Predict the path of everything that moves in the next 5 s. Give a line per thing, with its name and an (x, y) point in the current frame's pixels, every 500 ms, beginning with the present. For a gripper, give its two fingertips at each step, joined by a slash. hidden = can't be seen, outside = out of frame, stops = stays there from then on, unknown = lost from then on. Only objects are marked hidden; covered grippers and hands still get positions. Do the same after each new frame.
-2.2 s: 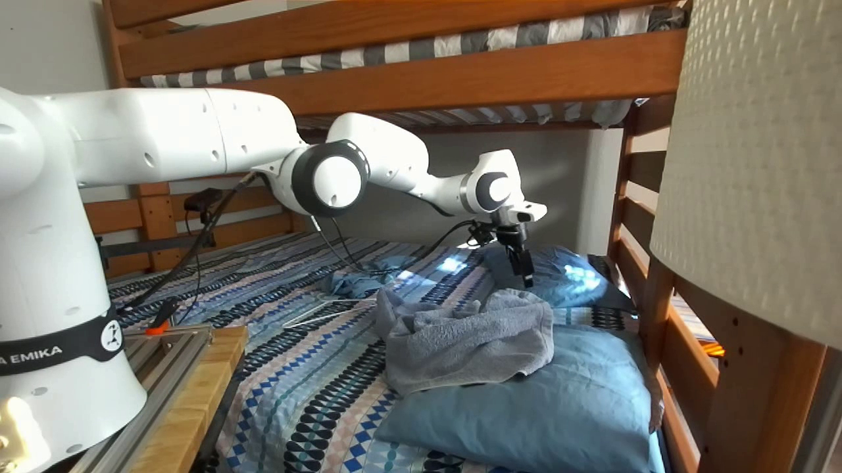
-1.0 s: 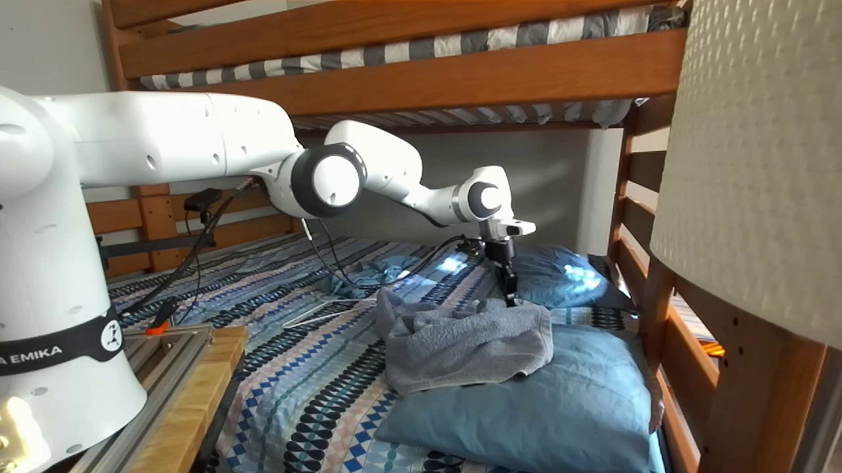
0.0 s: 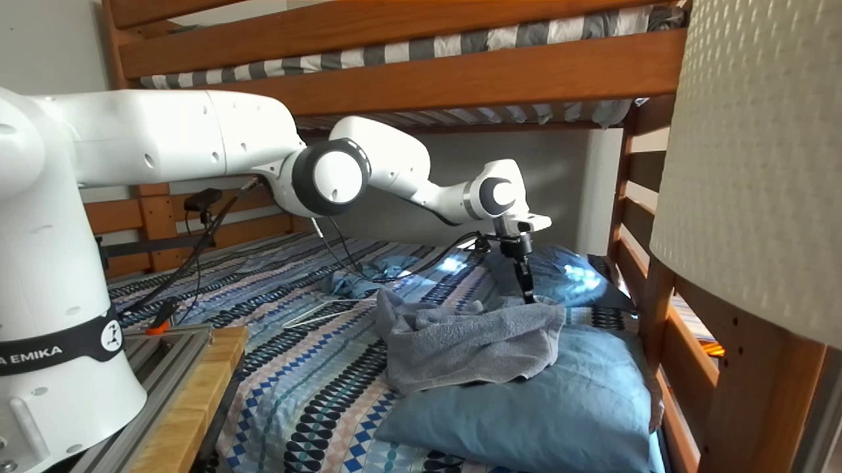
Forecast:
grey towel: (471, 343) (491, 335) (518, 328) (535, 328) (534, 337) (533, 346) stops
gripper: (531, 303)/(530, 302) (566, 279)/(566, 277) (610, 261)/(612, 259) (645, 250)/(648, 248) (660, 244)/(665, 241) (620, 252)/(647, 240) (552, 265)/(587, 252) (523, 286)/(550, 276) (493, 304)/(513, 296) (476, 312)/(489, 308) (476, 316)/(480, 315)

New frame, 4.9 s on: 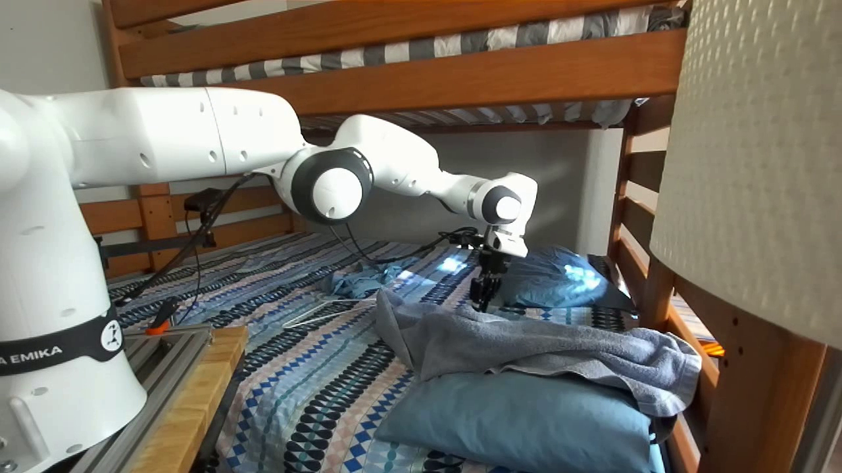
gripper: (475, 316)/(482, 313) (493, 316)/(494, 316) (524, 280)/(524, 280) (539, 240)/(539, 240) (546, 227)/(544, 218) (559, 252)/(565, 232) (542, 288)/(564, 273) (518, 323)/(551, 317) (524, 329)/(553, 320) (510, 339)/(540, 335) (517, 341)/(542, 336)

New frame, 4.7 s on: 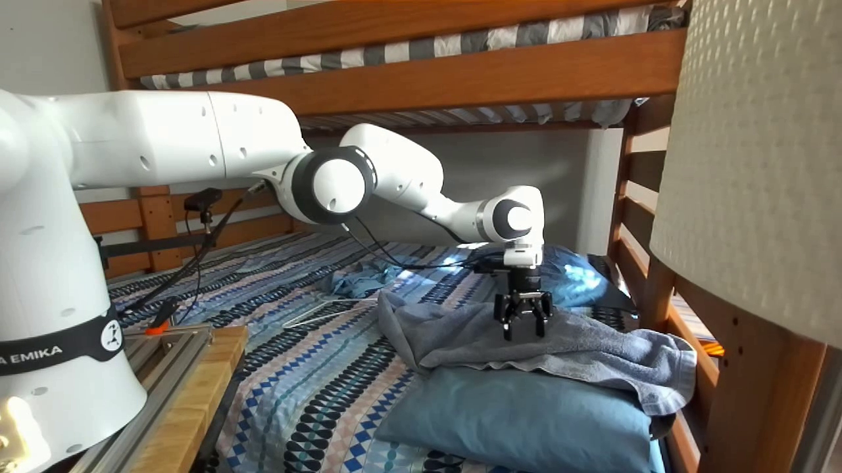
grey towel: (530, 346) (530, 346) (531, 347) (534, 349) (543, 355) (542, 355) (532, 354) (520, 356) (517, 360) (517, 367) (517, 368)
gripper: (510, 339)/(540, 335) (528, 343)/(548, 337) (559, 359)/(568, 347) (566, 365)/(569, 361) (578, 348)/(581, 346) (577, 337)/(582, 336) (528, 333)/(533, 332) (466, 308)/(475, 308) (438, 301)/(467, 300) (485, 312)/(527, 306) (535, 319)/(576, 306)

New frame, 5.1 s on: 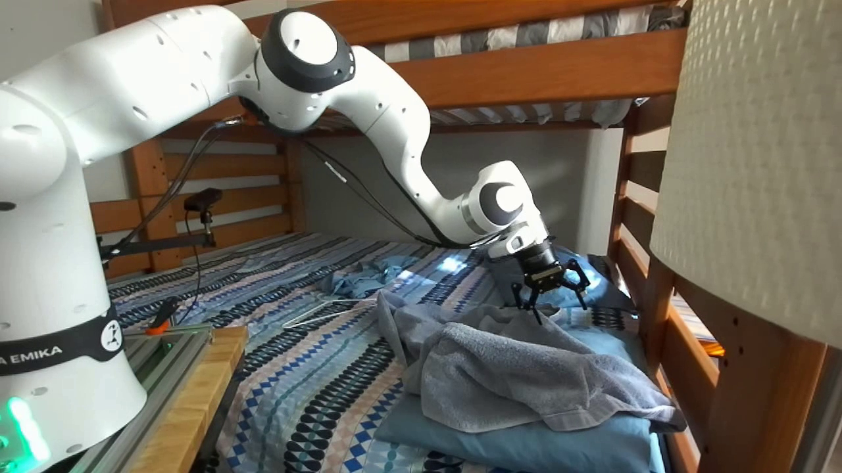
grey towel: (517, 368) (517, 368) (517, 368) (517, 368) (517, 368) (517, 368) (519, 368) (531, 360) stops
gripper: (543, 322)/(583, 308) (552, 323)/(588, 309) (528, 332)/(559, 323) (533, 341)/(560, 329) (542, 347)/(567, 333) (556, 350)/(568, 343) (569, 344)/(570, 343) (595, 302)/(597, 300) (610, 303)/(614, 298) (597, 317)/(620, 303) (572, 328)/(614, 317)

